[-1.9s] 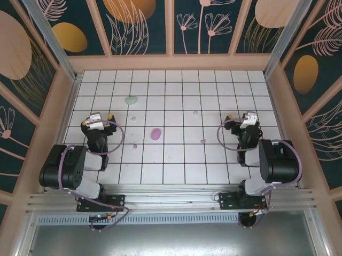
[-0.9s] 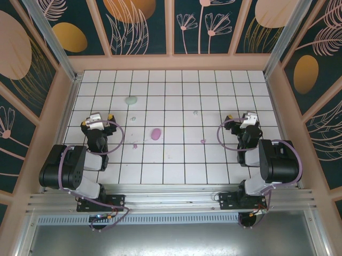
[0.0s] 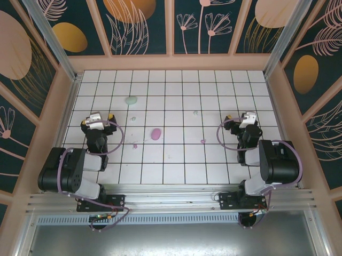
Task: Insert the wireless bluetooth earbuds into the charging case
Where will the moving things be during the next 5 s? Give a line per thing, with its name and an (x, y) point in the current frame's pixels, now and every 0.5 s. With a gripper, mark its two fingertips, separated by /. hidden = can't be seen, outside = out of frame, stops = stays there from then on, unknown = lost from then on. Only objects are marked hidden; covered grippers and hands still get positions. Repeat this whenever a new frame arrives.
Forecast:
pink charging case: (156, 134) (156, 134) (156, 134) (156, 134) (158, 134) (161, 132) (172, 125) (172, 127) (174, 121) (176, 111) (175, 110)
robot's left gripper: (89, 118)/(109, 115) (101, 106)/(116, 103) (142, 126)/(156, 129) (147, 131)/(160, 135) (151, 134)/(160, 138) (158, 134)/(162, 137) (170, 126)/(173, 130) (173, 127)/(176, 132) (170, 118)/(177, 129) (165, 112)/(172, 124) (172, 113)/(177, 121)
robot's right gripper: (230, 116)/(247, 118) (207, 107)/(222, 106) (191, 124)/(205, 124) (191, 127)/(204, 129) (191, 128)/(205, 129) (186, 120)/(199, 123) (177, 122)/(187, 125) (175, 127)/(181, 129) (175, 125)/(177, 127) (178, 111)/(179, 113) (177, 109)/(178, 112)

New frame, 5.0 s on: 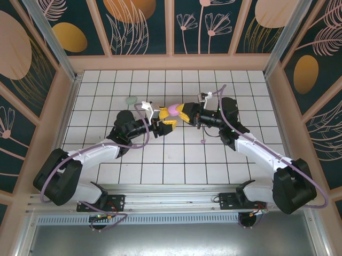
pink charging case: (175, 110) (175, 108) (174, 109) (173, 109) (170, 111) (168, 116) (170, 119) (170, 117) (170, 118) (168, 117) (166, 115)
robot's left gripper: (172, 113)/(177, 121) (172, 109)/(177, 119) (171, 107)/(175, 114) (171, 108)/(174, 113) (163, 109)/(166, 114) (165, 118)/(167, 122) (167, 120)/(168, 125) (166, 118)/(168, 123) (167, 120)/(168, 124) (166, 120)/(167, 125) (162, 118)/(164, 122)
robot's right gripper: (177, 109)/(178, 112) (178, 108)/(178, 111) (177, 108)/(177, 111) (176, 107)/(176, 112) (188, 99)/(195, 99) (179, 120)/(188, 111) (173, 127)/(181, 117) (171, 124)/(178, 116) (174, 116)/(181, 110) (175, 113)/(181, 109) (177, 116)/(184, 112)

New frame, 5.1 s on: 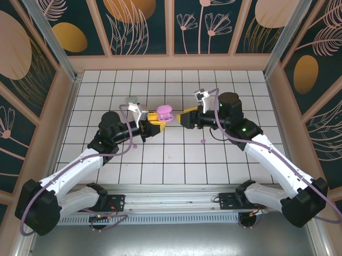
pink charging case: (165, 114) (165, 115) (163, 119) (162, 121) (163, 122) stops
robot's left gripper: (162, 118)/(164, 122) (162, 118)/(165, 122) (161, 123)/(163, 127) (160, 124)/(163, 128) (160, 126)/(163, 130) stops
robot's right gripper: (177, 117)/(184, 113) (185, 112)/(192, 110) (200, 120)/(208, 122) (205, 132)/(211, 134) (199, 140)/(205, 139) (200, 147)/(204, 143) (204, 144)/(207, 141) (204, 144)/(207, 141) (202, 143)/(205, 140) (202, 142)/(204, 140) (201, 139)/(202, 138)

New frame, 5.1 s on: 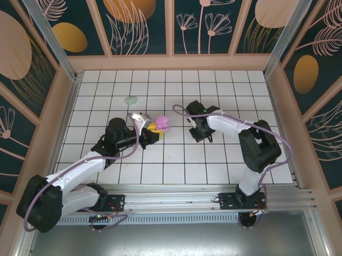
robot's right gripper: (200, 137)/(201, 136) (196, 129)/(197, 129) (189, 125)/(191, 125) (184, 121)/(186, 120) (177, 124)/(179, 123) (172, 124)/(173, 124) (169, 125)/(170, 124) (171, 127)/(172, 126) (171, 129)/(172, 128) stops

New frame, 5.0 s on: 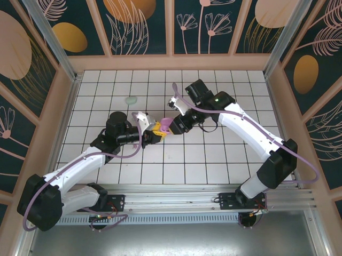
pink charging case: (167, 126) (167, 125) (162, 124) (157, 123) (148, 122) (140, 121) (134, 120) (130, 119) stops
pink earbud: (168, 130) (168, 130) (165, 128) (161, 125) (152, 124) (144, 122) (138, 121) (134, 120) stops
robot's left gripper: (164, 128)/(165, 133) (164, 127)/(166, 132) (162, 125)/(164, 130) (157, 126)/(159, 130) (146, 125)/(149, 129) (135, 126)/(140, 130) (132, 126)/(137, 129) (127, 123)/(132, 126) stops
robot's right gripper: (170, 131)/(173, 128) (171, 129)/(174, 126) (169, 123)/(172, 120) (183, 111)/(187, 110) (177, 117)/(179, 118) (151, 128)/(154, 128) (138, 139)/(140, 140) (135, 140)/(137, 141) (134, 146)/(138, 146) (132, 146)/(136, 146) (136, 145)/(139, 144)

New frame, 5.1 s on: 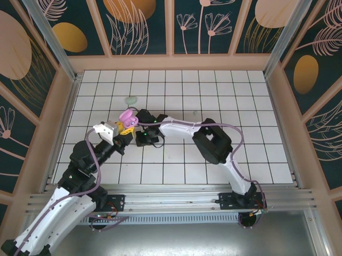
pink charging case: (129, 118) (140, 119) (152, 121) (163, 116) (173, 114) (175, 114) hidden hidden hidden hidden hidden
pink earbud: (134, 119) (144, 121) (156, 123) (167, 118) (177, 116) hidden hidden hidden hidden hidden hidden
robot's left gripper: (127, 123)/(132, 126) (139, 122)/(143, 126) (149, 125)/(152, 129) (161, 119)/(164, 123) (170, 117)/(173, 121) stops
robot's right gripper: (140, 144)/(143, 143) (174, 135)/(177, 135) (189, 125)/(191, 126) (193, 115)/(196, 116) (190, 114)/(192, 114) (179, 116)/(182, 116) (173, 114)/(175, 114) stops

